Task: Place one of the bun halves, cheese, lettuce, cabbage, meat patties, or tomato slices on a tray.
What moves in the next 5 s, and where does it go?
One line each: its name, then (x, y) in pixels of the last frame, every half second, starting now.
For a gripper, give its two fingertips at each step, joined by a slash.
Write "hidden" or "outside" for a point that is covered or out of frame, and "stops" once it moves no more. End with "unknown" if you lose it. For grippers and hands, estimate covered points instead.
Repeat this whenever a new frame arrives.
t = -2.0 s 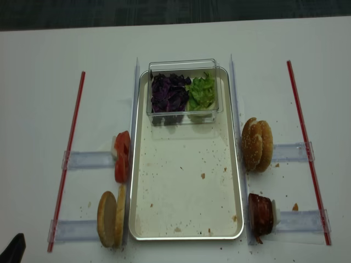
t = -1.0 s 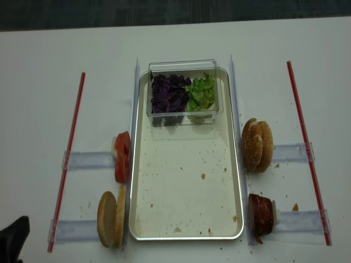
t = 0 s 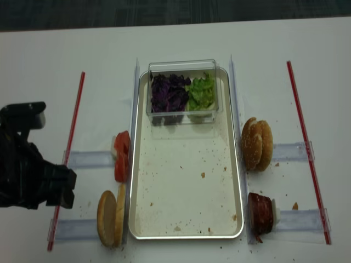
black robot gripper: (71, 205)/(34, 207) (84, 208)/(47, 209) (97, 210)/(59, 212) (123, 229)/(104, 235) (137, 244)/(125, 250) (140, 232)/(127, 234) (138, 222)/(115, 226) (133, 217)/(115, 225) (131, 217)/(115, 225) (125, 220)/(116, 226) (121, 222)/(115, 226)

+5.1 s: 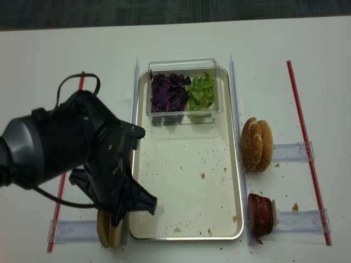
plain bottom bun half: (116, 218) (122, 199) (131, 173) (155, 169) (170, 162) (176, 162) (181, 169) (181, 169) (180, 166) (179, 164) (178, 167)
black robot gripper: (120, 222)/(114, 226) (125, 196)/(119, 199) (134, 173)/(124, 175) (156, 169)/(140, 169) (170, 160)/(159, 159) (176, 159)/(166, 160) (181, 165)/(170, 165) (180, 165)/(170, 165) (179, 163)/(169, 163) stops

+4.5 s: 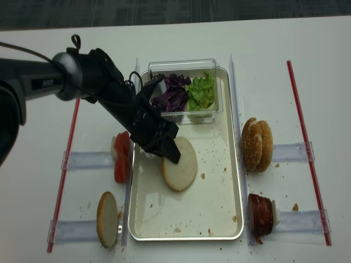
plain bottom bun half: (179, 164) (178, 167) (178, 170) (180, 171) (180, 173) stops
black robot gripper: (177, 161)/(167, 161) (178, 162)/(168, 163) (180, 163)/(168, 163) (186, 160)/(167, 161) (188, 162)/(166, 163) (184, 165)/(162, 162) (172, 136)/(146, 127) (147, 103)/(116, 88) (115, 95)/(81, 80) (86, 87)/(50, 79) (78, 82)/(40, 75)

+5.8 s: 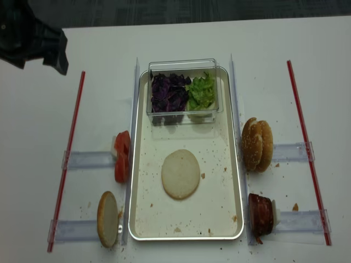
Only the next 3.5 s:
black robot gripper: (65, 73)/(22, 67) (52, 138)/(34, 140) (45, 199)/(32, 219) (42, 235)/(37, 238) (37, 240)/(33, 239) (34, 236)/(30, 236) stops

